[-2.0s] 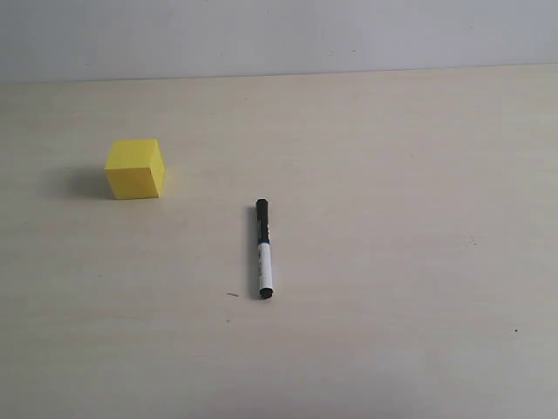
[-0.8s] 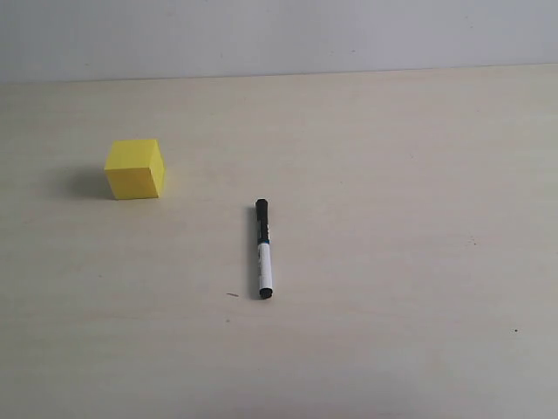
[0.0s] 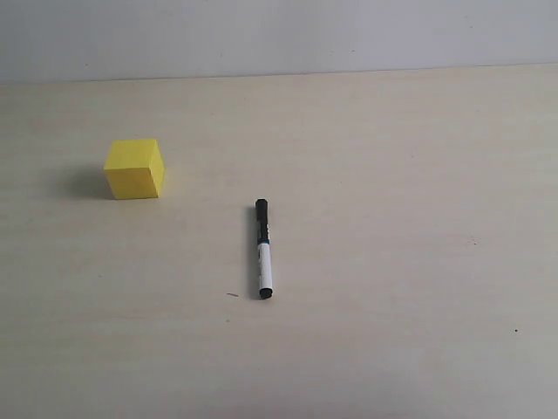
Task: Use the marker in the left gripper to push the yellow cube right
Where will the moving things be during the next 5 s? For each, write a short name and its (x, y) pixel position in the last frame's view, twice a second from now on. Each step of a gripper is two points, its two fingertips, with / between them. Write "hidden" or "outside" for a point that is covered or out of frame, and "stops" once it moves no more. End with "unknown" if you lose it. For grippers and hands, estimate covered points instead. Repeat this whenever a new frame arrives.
black and white marker: (264, 249) (264, 249) (264, 249) (264, 249) (264, 249) (264, 249) (264, 249) (264, 249) (264, 249) (261, 242) (228, 208)
robot's left gripper: outside (163, 213)/(166, 213) (248, 223)/(291, 227) (241, 245)/(282, 250) (244, 250)/(283, 256) (251, 251)/(290, 257) (250, 252)/(290, 257) (247, 254)/(287, 259) (254, 261)/(293, 265) (253, 267)/(292, 271) (221, 225)/(238, 229)

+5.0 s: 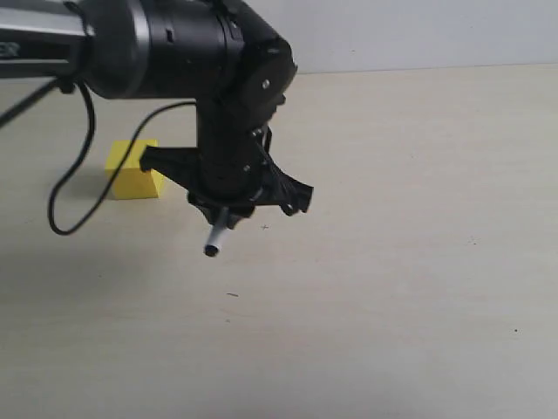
yellow cube: (134, 168) (134, 168) (134, 168) (134, 168) (134, 168) (134, 168) (154, 168) (189, 167) (208, 166) (230, 166) (252, 165)
black and white marker: (228, 208) (19, 148) hidden (10, 173) (26, 165) (36, 168) (64, 175) (107, 174) (126, 173) (136, 173) (146, 172)
robot's left gripper: (221, 225)/(238, 229) outside outside outside (17, 162)/(16, 175) (22, 163)/(20, 176) (54, 178)/(52, 191) (70, 176)/(69, 189) (122, 171)/(120, 184) (137, 170)/(135, 184) (138, 171)/(136, 184)

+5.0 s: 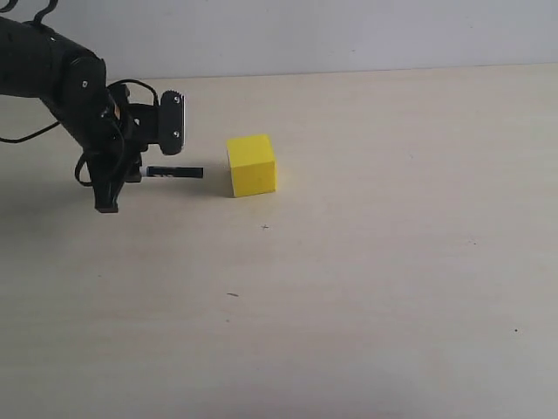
yellow cube: (252, 165) (280, 161) (283, 161) (300, 161) (316, 161) (332, 161) (350, 161) (369, 161) (393, 161) (401, 162) (403, 162)
black and white marker: (146, 172) (200, 161) (195, 158) (206, 165) (215, 164) (225, 162) (258, 158) (296, 153) (315, 163) (310, 143) (296, 112)
robot's left gripper: (138, 171)/(136, 184) (186, 161)/(185, 175) (203, 161)/(202, 175) (188, 168)/(188, 181) (199, 163)/(198, 176) (224, 164)/(223, 177) (281, 165)/(280, 179) (287, 154)/(288, 168) (295, 165)/(296, 179) (309, 171)/(310, 185) (279, 125)/(291, 135)

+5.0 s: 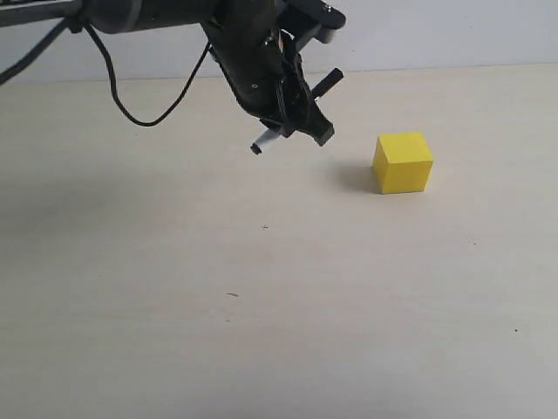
black and white marker: (296, 112) (302, 129) (296, 143) (255, 202) (257, 214) (255, 221) (257, 221) stops
robot's left gripper: (279, 125)/(291, 135) (293, 146)/(310, 146) (287, 163)/(305, 161) (249, 224)/(266, 221) (252, 231)/(268, 229) (250, 240)/(266, 239) (228, 228)/(290, 226) (274, 178)/(274, 178) (263, 116)/(264, 116) (138, 49)/(138, 49) (51, 181)/(52, 182)

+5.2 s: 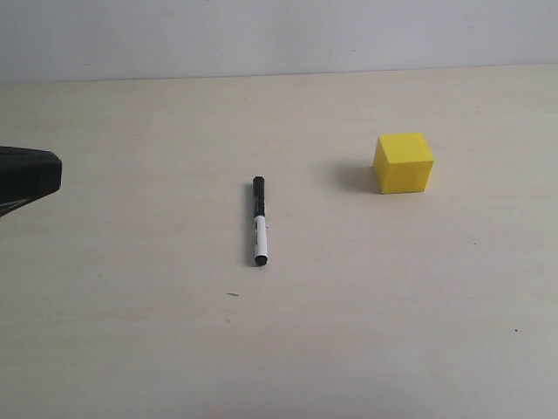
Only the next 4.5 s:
robot's left gripper: (50, 182)/(51, 183) (46, 180)/(46, 180) outside outside outside outside outside outside stops

